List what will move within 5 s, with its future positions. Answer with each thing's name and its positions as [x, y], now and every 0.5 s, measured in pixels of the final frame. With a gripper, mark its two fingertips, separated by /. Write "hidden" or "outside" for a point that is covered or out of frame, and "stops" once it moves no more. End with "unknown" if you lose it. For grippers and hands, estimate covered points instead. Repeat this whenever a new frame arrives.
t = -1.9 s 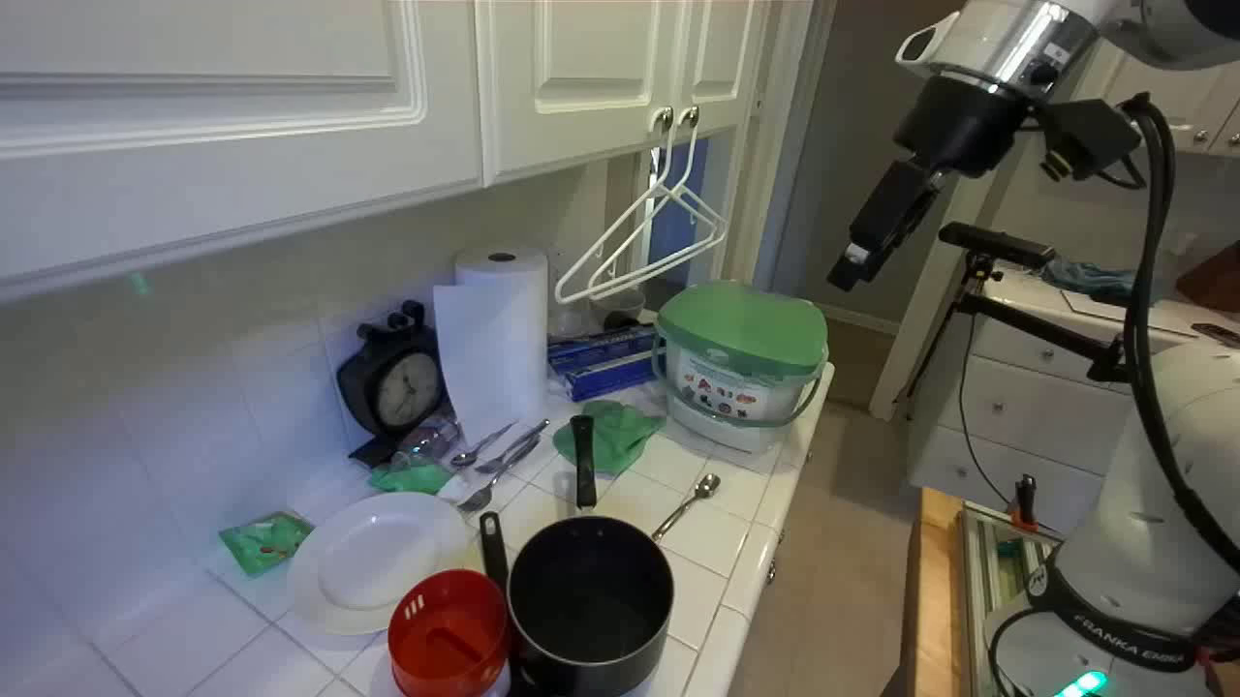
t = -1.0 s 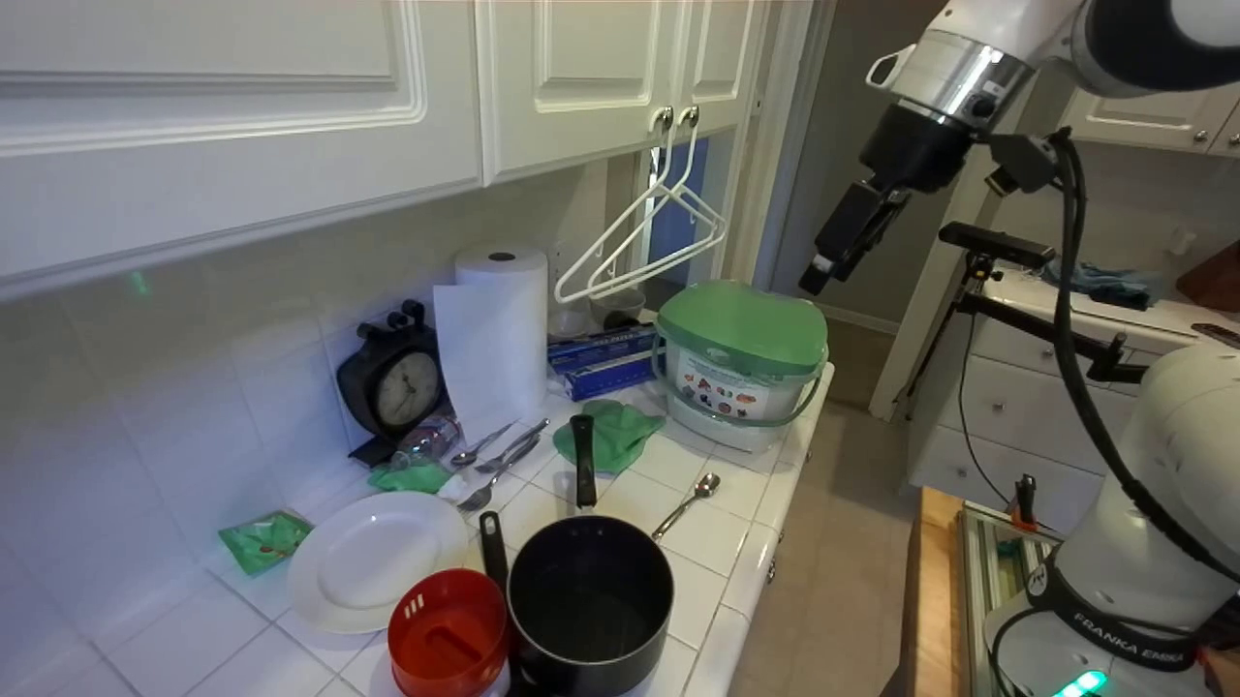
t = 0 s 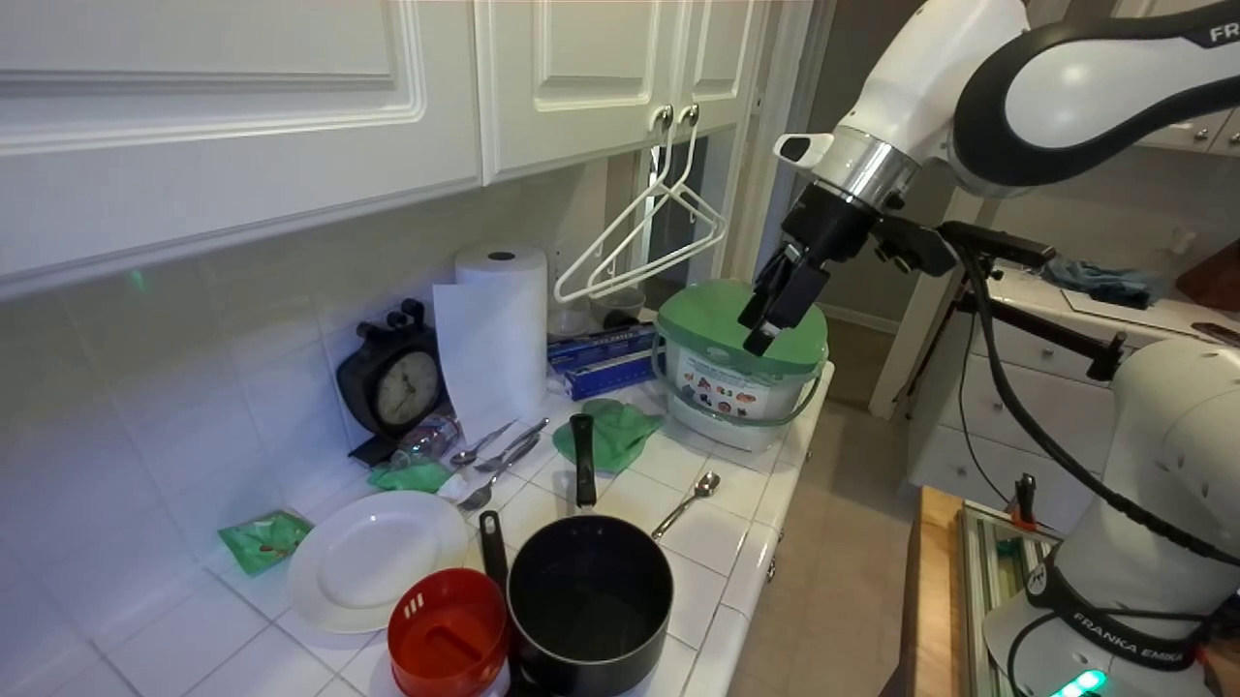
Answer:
gripper: [745, 324]/[750, 348] [747, 368]/[733, 399] [753, 380]/[731, 412] [767, 383]/[722, 400] [764, 424]/[706, 435] [758, 430]/[699, 439] [765, 433]/[702, 432] [744, 450]/[683, 443] [745, 453]/[686, 445] [740, 466]/[680, 457] [741, 488]/[682, 481]

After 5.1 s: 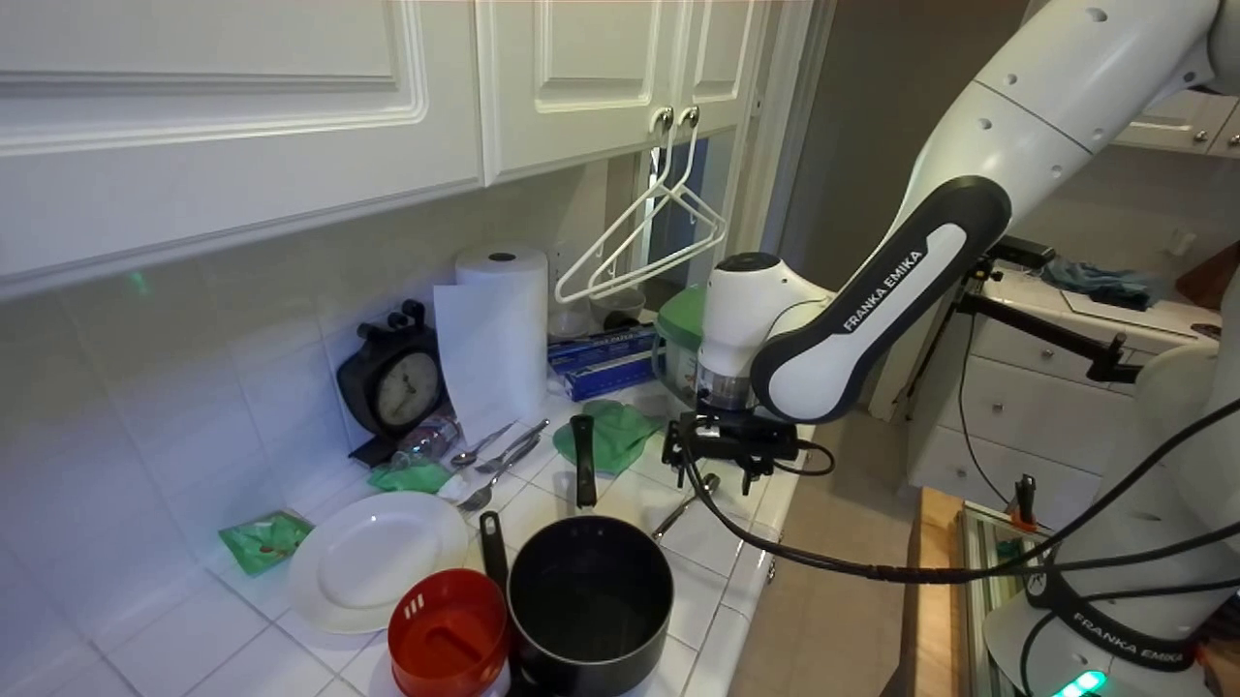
metal spoon: [688, 503] [688, 503] [688, 503] [690, 509] [696, 495] [703, 462] [710, 429] [712, 409] stops
gripper: [741, 489]/[682, 482] [733, 496]/[676, 489] [720, 502]/[674, 497] [701, 504]/[685, 502] [693, 502]/[689, 501] [691, 476]/[687, 475] [710, 428]/[706, 428] [710, 404]/[706, 404] stops

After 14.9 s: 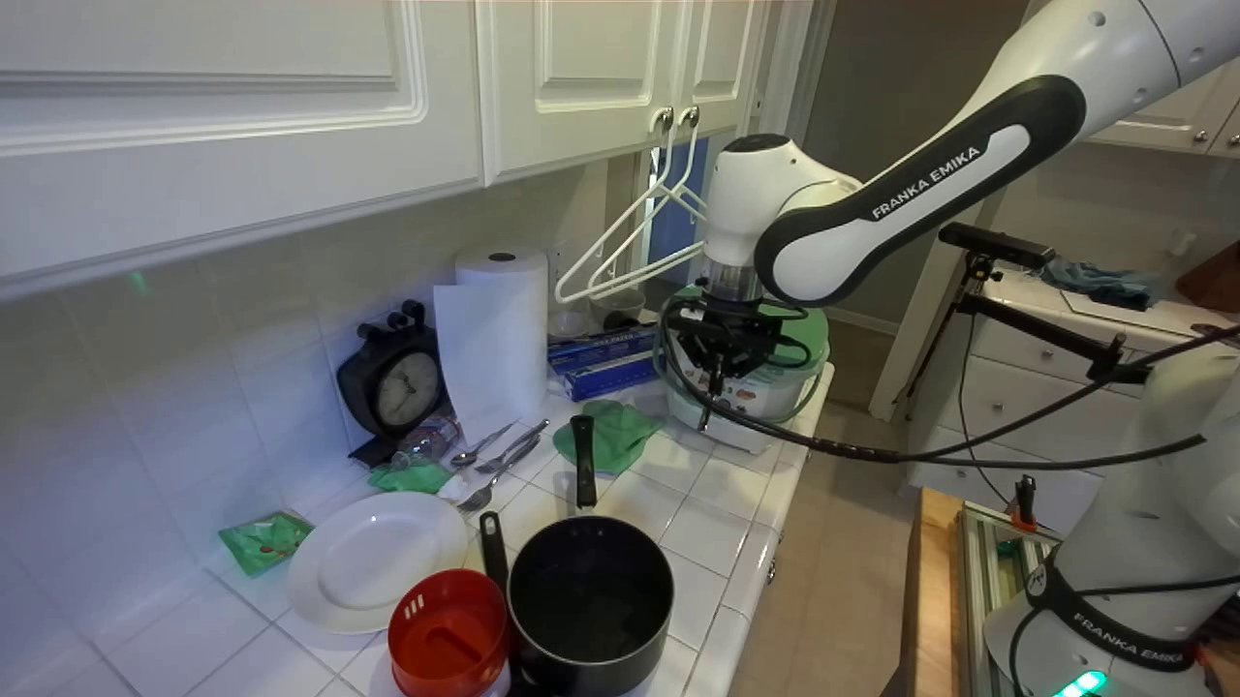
metal spoon: [715, 385] [713, 389] [710, 391] [709, 393] [731, 396] [754, 400] [776, 404] [800, 405] [797, 407] [788, 409] [773, 410]
gripper: [717, 389]/[713, 388] [717, 390]/[713, 389] [713, 390]/[709, 389] [711, 393]/[708, 392] [733, 397]/[729, 396] [758, 399]/[754, 398] [776, 403]/[771, 403] [806, 403]/[801, 403] [818, 401]/[814, 401] [782, 402]/[778, 402] [776, 403]/[772, 402]

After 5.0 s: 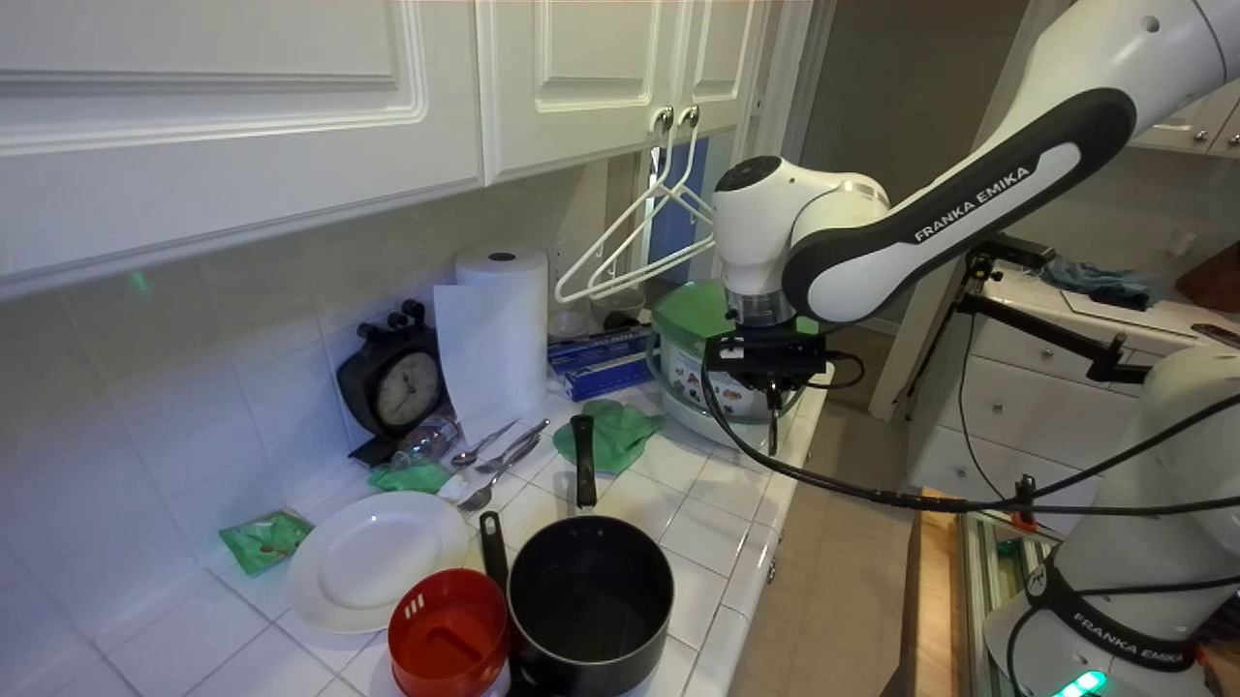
metal spoon: [773, 410] [801, 397] [799, 399] [782, 409] [812, 410] [801, 405] [779, 399] [777, 398] [795, 400] [812, 402] [799, 401]
gripper: [776, 403]/[772, 402] [802, 391]/[798, 391] [802, 389]/[798, 388] [774, 400]/[770, 400] [818, 407]/[814, 407] [807, 398]/[803, 398] [772, 393]/[768, 393] [775, 387]/[771, 387] [820, 380]/[816, 379] [815, 387]/[811, 387] [807, 408]/[803, 409]

